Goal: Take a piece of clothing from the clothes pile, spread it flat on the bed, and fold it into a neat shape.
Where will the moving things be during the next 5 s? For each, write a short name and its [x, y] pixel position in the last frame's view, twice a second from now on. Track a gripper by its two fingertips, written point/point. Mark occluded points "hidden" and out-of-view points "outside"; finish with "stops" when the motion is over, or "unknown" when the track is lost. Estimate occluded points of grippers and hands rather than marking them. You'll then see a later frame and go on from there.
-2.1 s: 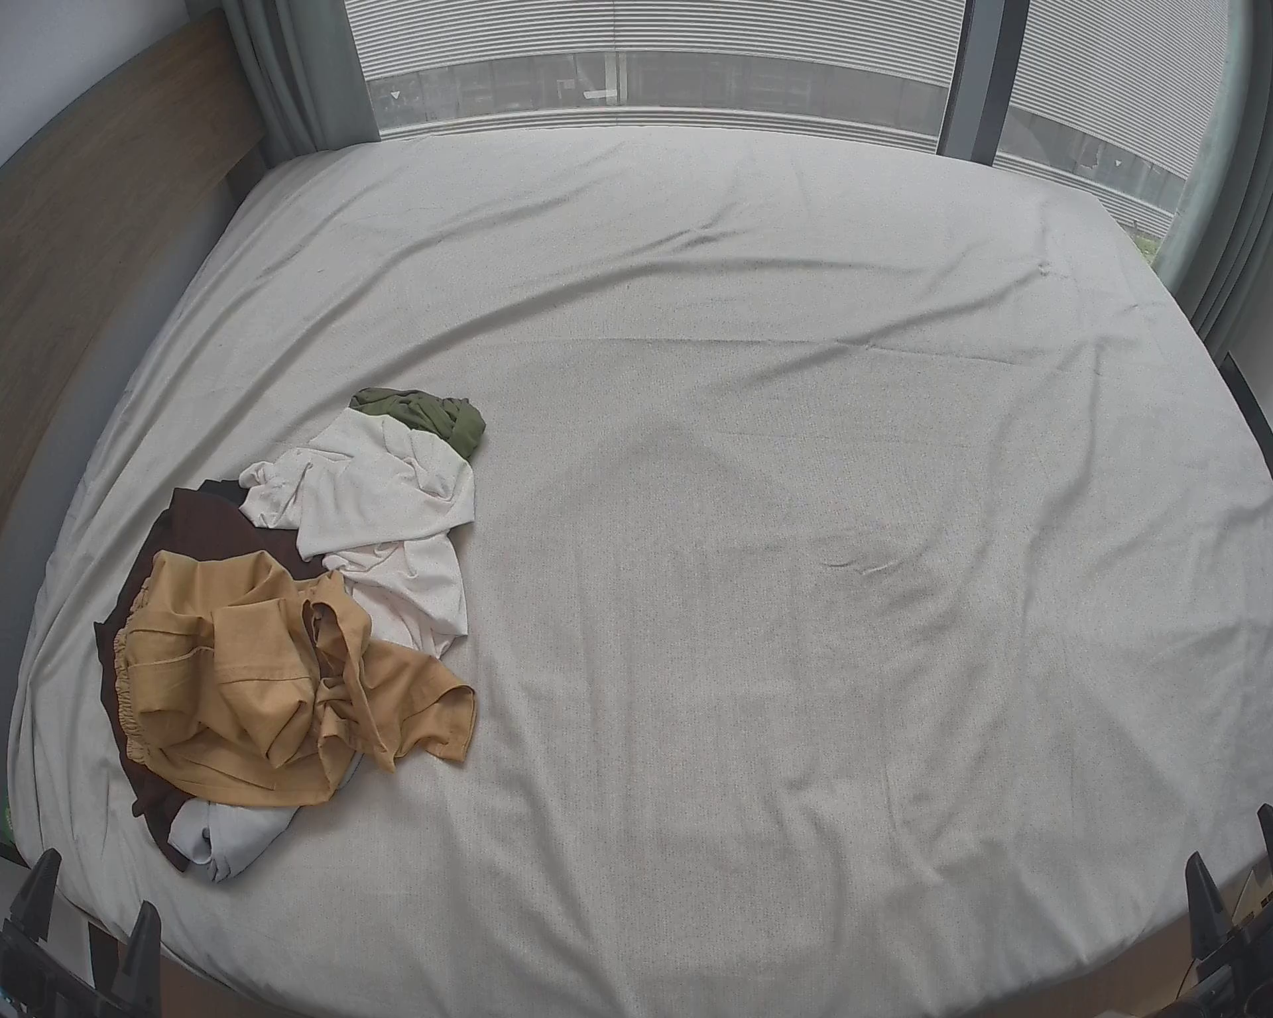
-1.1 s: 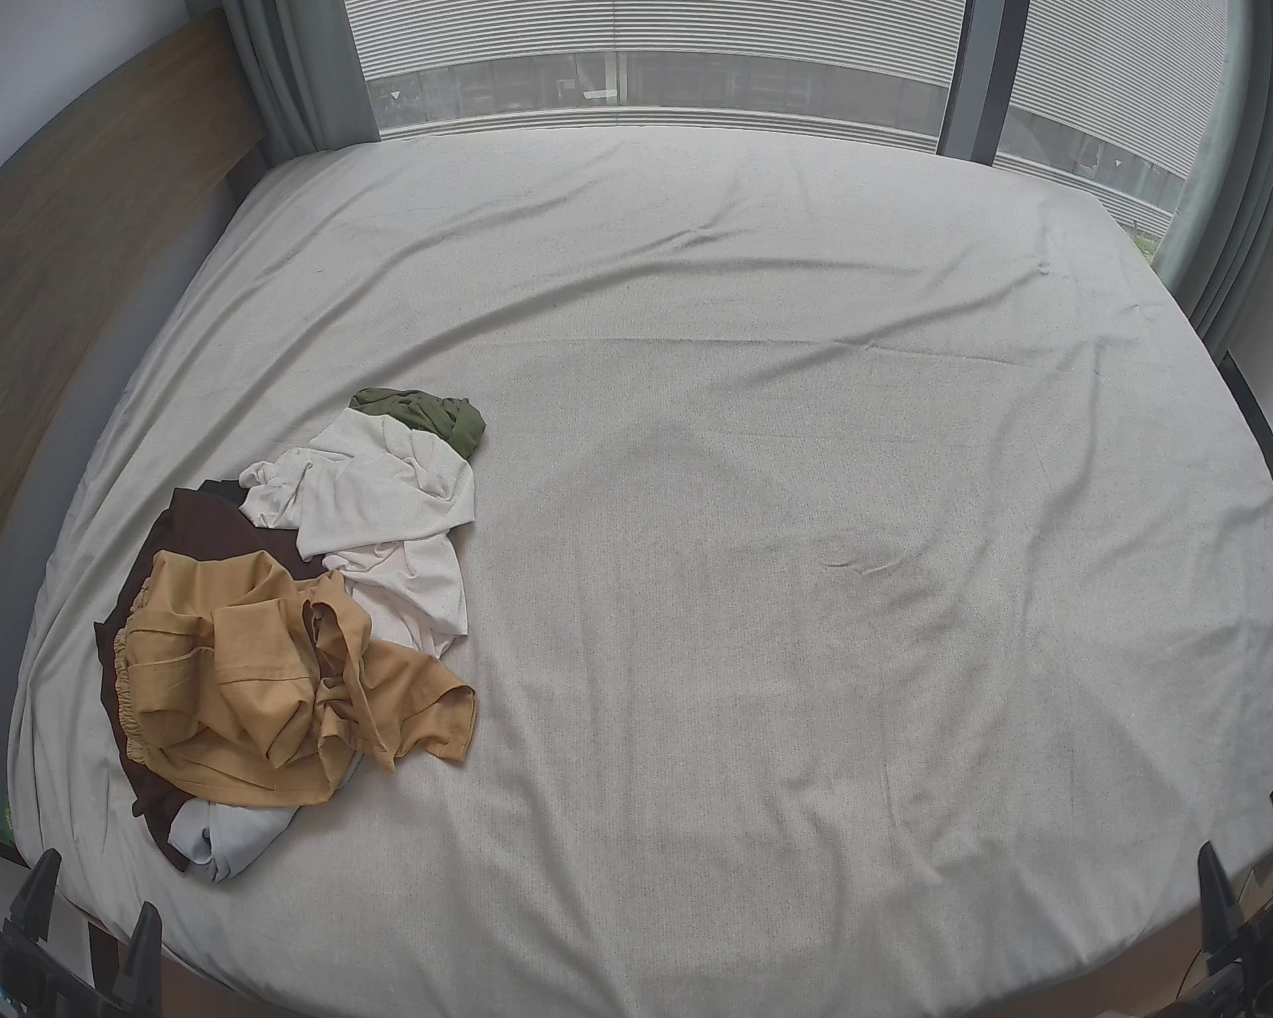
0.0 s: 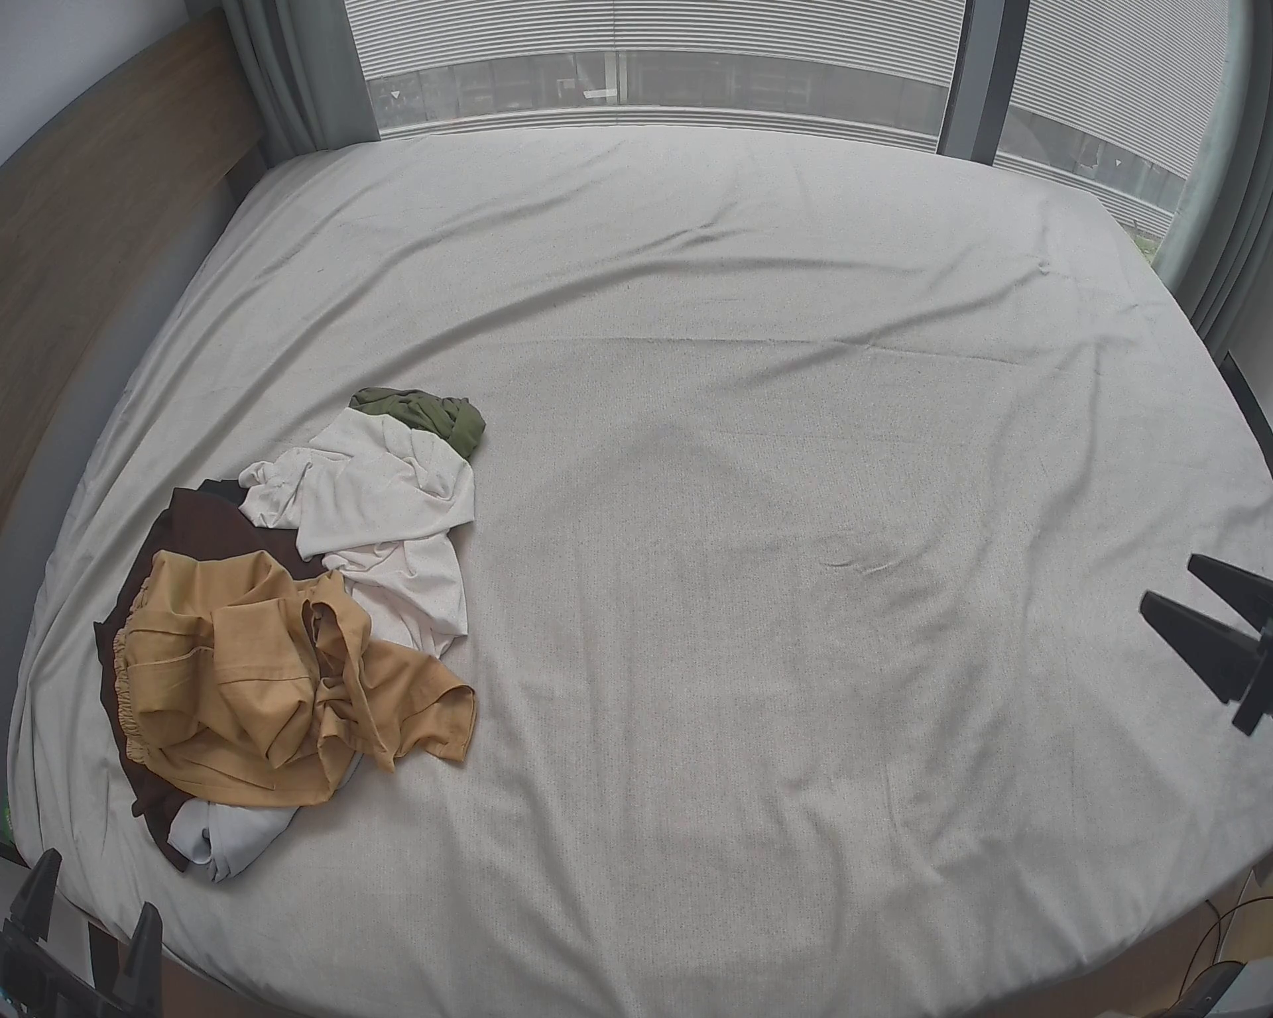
robot's right gripper: [1142, 571]/[1187, 541] [979, 464]/[1041, 469] [825, 498]/[908, 500] [691, 487]/[788, 495] [576, 534]/[682, 530] [468, 628]/[574, 610] [430, 698]/[531, 675] [413, 732]/[509, 716] [396, 730]/[489, 722] [389, 740]/[462, 735] [440, 737]/[446, 737]

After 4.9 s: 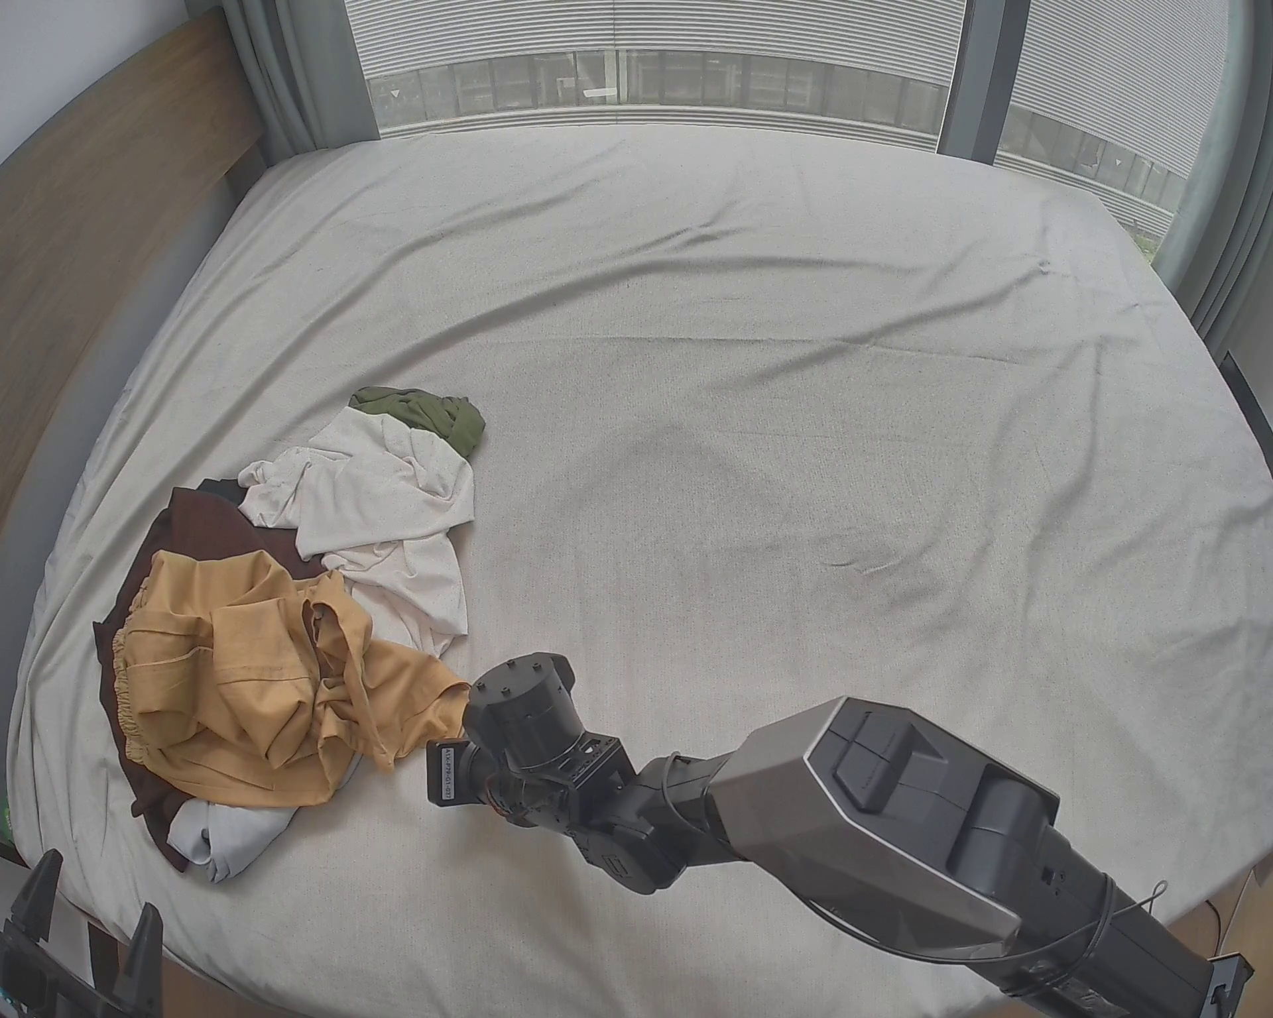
tan shorts: [271, 684] [271, 684] [271, 684] [272, 684] [291, 686] [314, 688] [375, 685] [442, 685] [495, 702] [547, 718] [605, 732]
robot's right gripper: [437, 738]/[442, 738] [426, 739]/[448, 737] [388, 717]/[476, 714] [436, 722]/[441, 722] [470, 747]/[475, 747] [535, 750]/[540, 749] [609, 734]/[614, 734] [669, 746]/[674, 746] [728, 756]/[732, 755] [796, 762]/[800, 762] [859, 763]/[863, 763]

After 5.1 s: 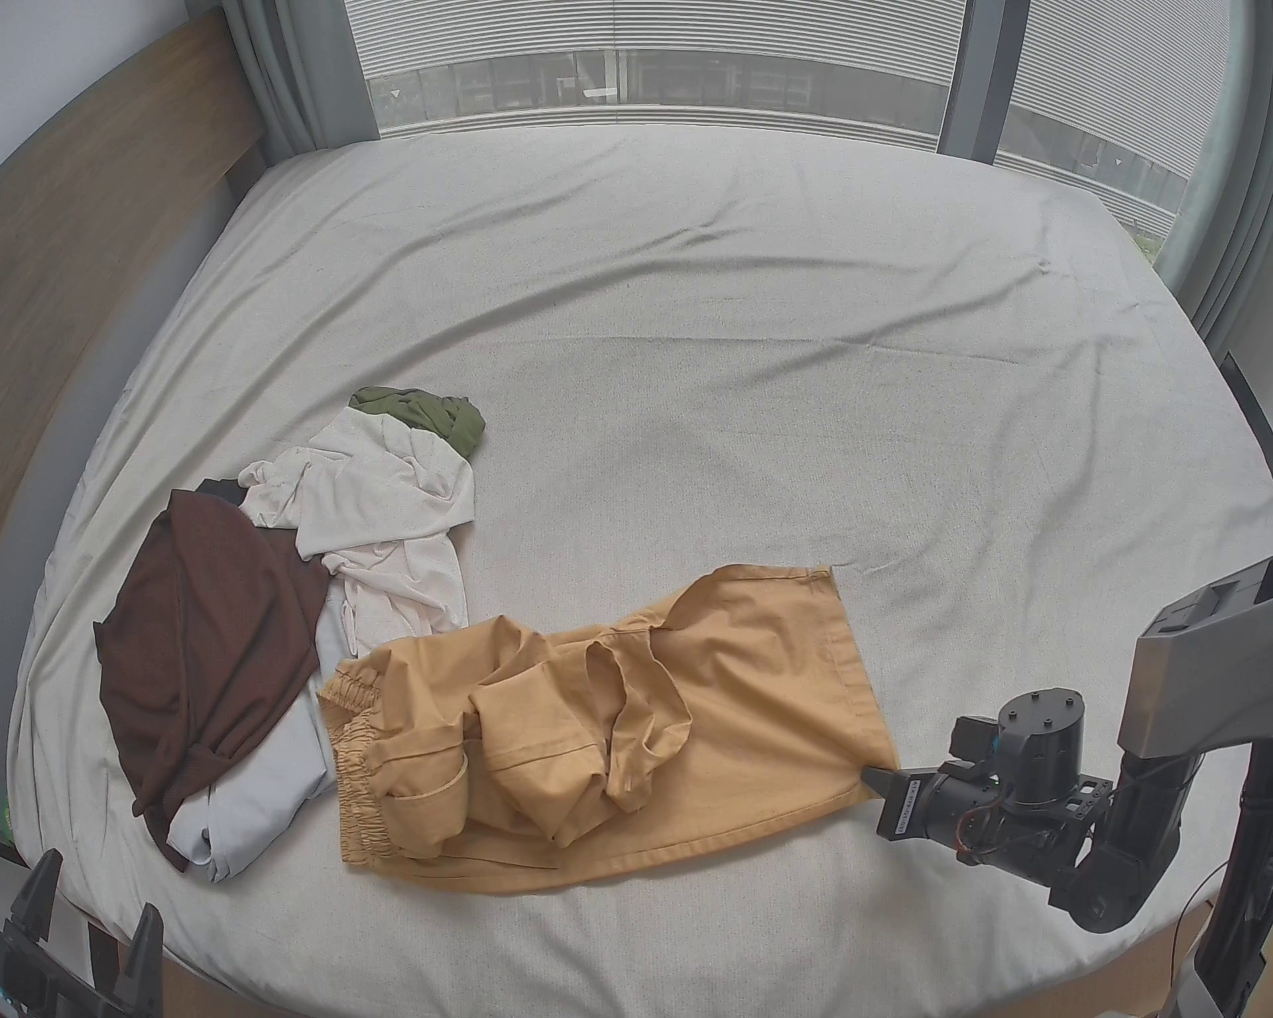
tan shorts: [619, 734] [661, 746] [688, 757] [696, 760] [704, 762] stops
robot's left gripper: [58, 851]/[149, 906] [58, 851]/[149, 906] [59, 851]/[150, 906] [59, 851]/[150, 906] [61, 851]/[153, 909] outside/[42, 841] [88, 696]/[122, 828] [189, 704]/[234, 814] [263, 555]/[316, 624] [348, 706]/[417, 773] [370, 805]/[440, 854]
robot's right gripper: [872, 767]/[877, 767] [922, 797]/[926, 797] [937, 804]/[941, 804] [952, 814]/[957, 813] [903, 770]/[977, 762] [891, 688]/[961, 673] [830, 624]/[896, 597] [825, 613]/[889, 587] [817, 599]/[878, 570] [792, 653]/[855, 623] [776, 682]/[842, 653]

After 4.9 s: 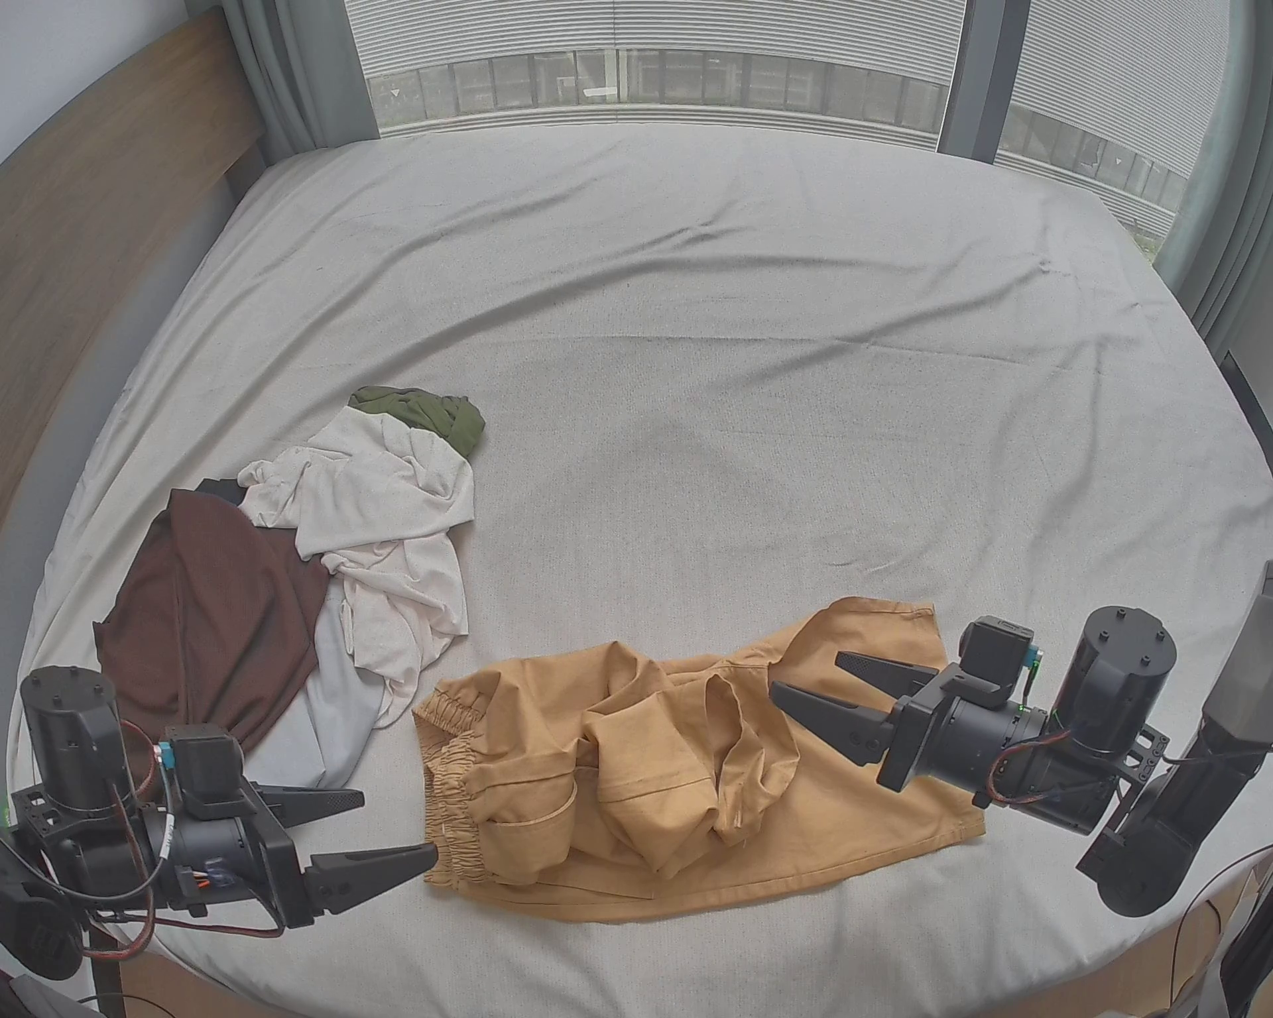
robot's left gripper: [364, 798]/[433, 852] [397, 796]/[466, 836] [430, 808]/[497, 834] [467, 824]/[532, 841] [501, 806]/[561, 808] [519, 776]/[580, 777] [559, 772]/[586, 771] [539, 718]/[543, 718] [511, 733]/[515, 734] [526, 752]/[529, 752] [526, 753]/[530, 754]
robot's right gripper: [777, 681]/[842, 651] [775, 684]/[840, 655] [775, 685]/[840, 656] [775, 685]/[840, 656] [773, 688]/[839, 659] [771, 691]/[837, 661] [771, 689]/[837, 660] [758, 702]/[824, 672] [714, 777]/[784, 744] [679, 798]/[750, 768] [673, 784]/[745, 753]

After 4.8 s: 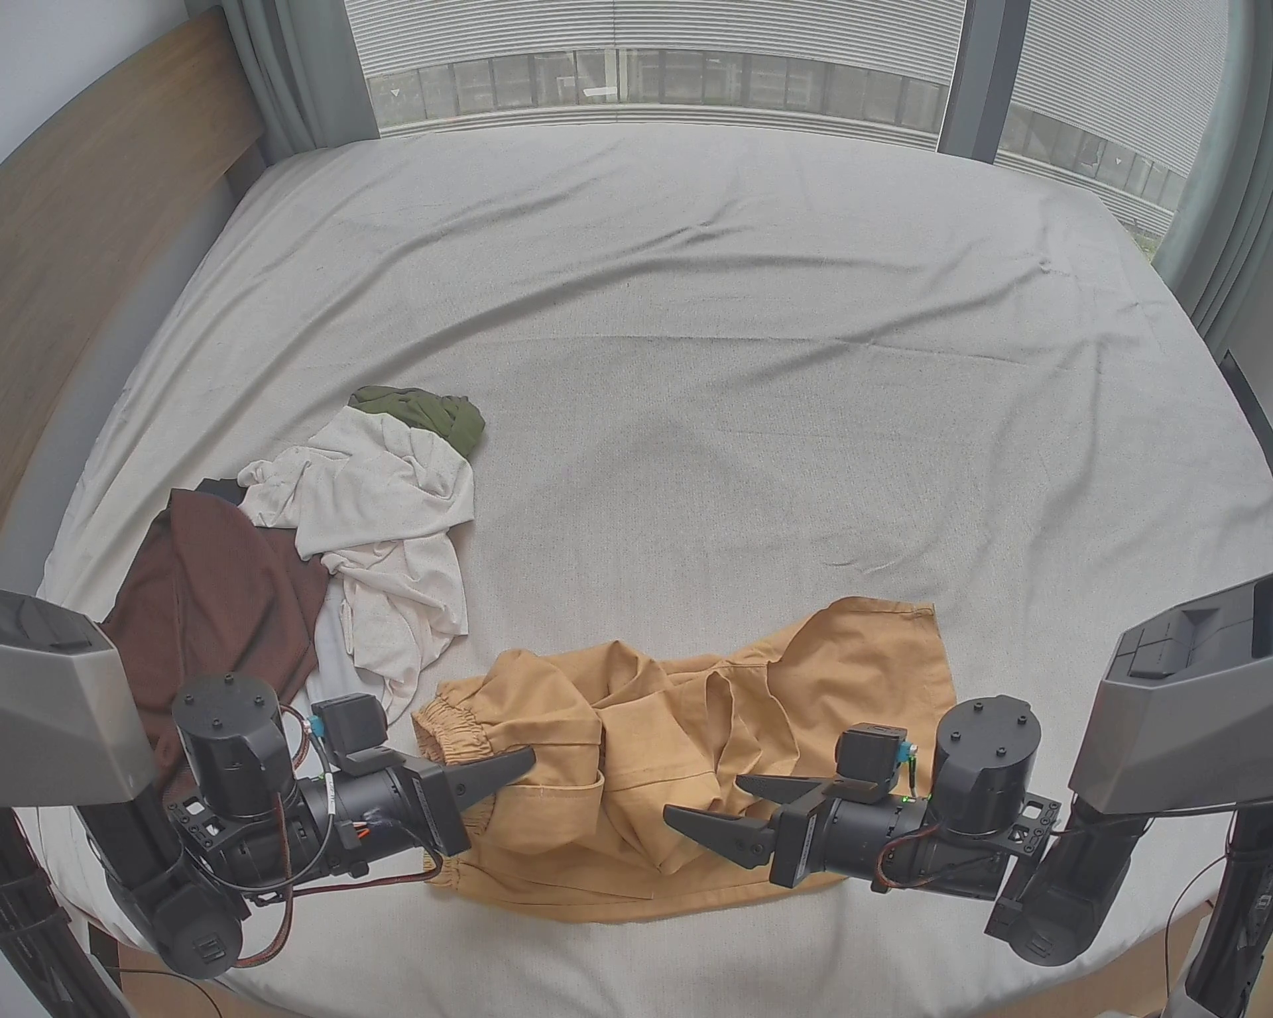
robot's right gripper: [669, 801]/[740, 771] [657, 807]/[730, 770] [656, 838]/[730, 801] [686, 800]/[700, 795] [687, 752]/[691, 751] [647, 798]/[700, 772] [686, 752]/[758, 732] [665, 723]/[731, 725] [643, 739]/[706, 747] [634, 726]/[697, 735] [660, 712]/[716, 727]

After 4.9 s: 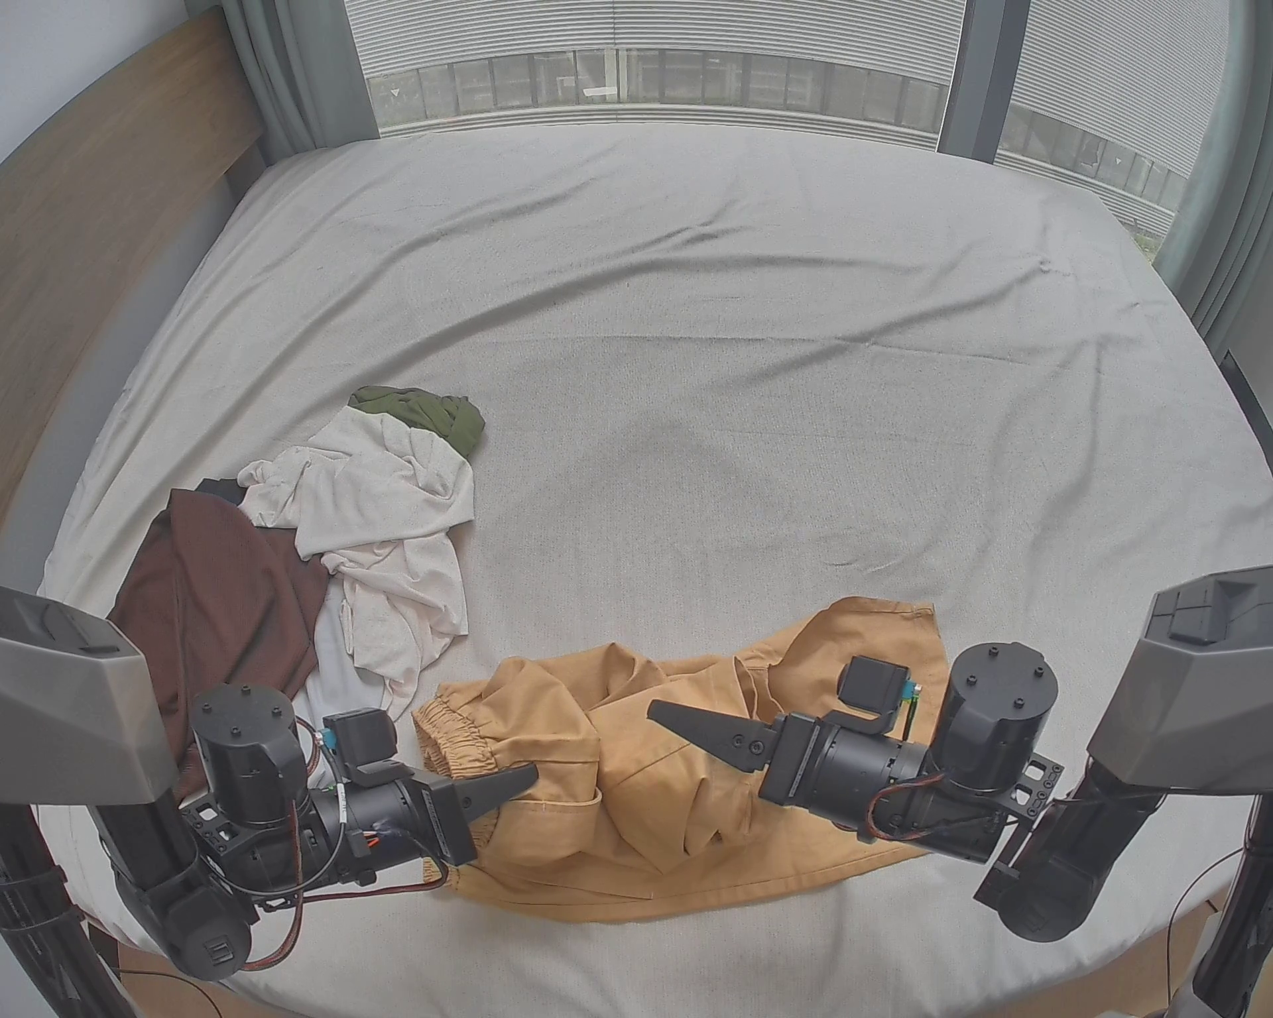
tan shorts: [706, 763] [706, 763] [706, 763] [706, 763] [705, 762] [702, 760] [694, 753] [689, 737] [686, 723] [683, 709] [679, 694]
robot's left gripper: [529, 769]/[533, 770] [529, 769]/[534, 770] [529, 770]/[533, 770] [529, 768]/[533, 769] [529, 759]/[533, 760] [522, 684]/[527, 685] [498, 632]/[502, 633] [481, 591]/[484, 591] [471, 560]/[475, 560] [448, 532]/[452, 531] [431, 514]/[434, 513]
robot's right gripper: [657, 704]/[713, 720] [649, 727]/[704, 739] [633, 732]/[686, 742] [618, 735]/[667, 741] [662, 733]/[665, 733] [738, 685]/[741, 684] [805, 626]/[808, 625] [868, 564]/[870, 564] [900, 536]/[901, 536] [924, 513]/[925, 513] [949, 483]/[950, 484]

